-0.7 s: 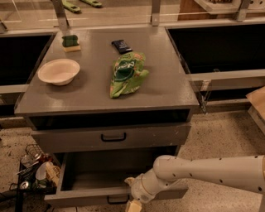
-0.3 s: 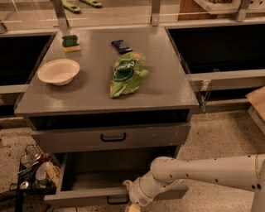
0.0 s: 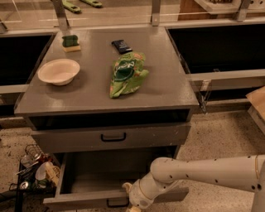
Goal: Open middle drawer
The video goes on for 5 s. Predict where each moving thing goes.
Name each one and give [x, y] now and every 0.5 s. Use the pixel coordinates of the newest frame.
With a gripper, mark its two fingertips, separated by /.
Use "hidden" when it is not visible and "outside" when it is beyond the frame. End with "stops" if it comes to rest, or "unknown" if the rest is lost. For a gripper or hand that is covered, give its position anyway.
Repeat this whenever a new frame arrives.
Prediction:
gray drawer with black handle: [117, 174] [117, 176] [117, 183] stops
robot gripper with yellow fingers: [123, 186]/[127, 210] [122, 189]/[129, 210] [125, 200]/[135, 210] [129, 208]/[139, 210] [131, 208]/[141, 210] [134, 204]/[143, 210] [133, 201]/[142, 210] [131, 199]/[139, 210] [129, 197]/[136, 210] [128, 201]/[134, 210] [126, 202]/[133, 210]

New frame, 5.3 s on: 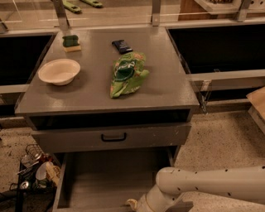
robot gripper with yellow fingers: [126, 203]/[132, 210] [125, 208]/[132, 210] [125, 210]/[133, 210] [127, 209]/[134, 210] [130, 208]/[135, 210] [130, 208]/[135, 210] [132, 201]/[136, 210] [129, 199]/[131, 210] [126, 202]/[129, 210] [125, 203]/[128, 210] outside

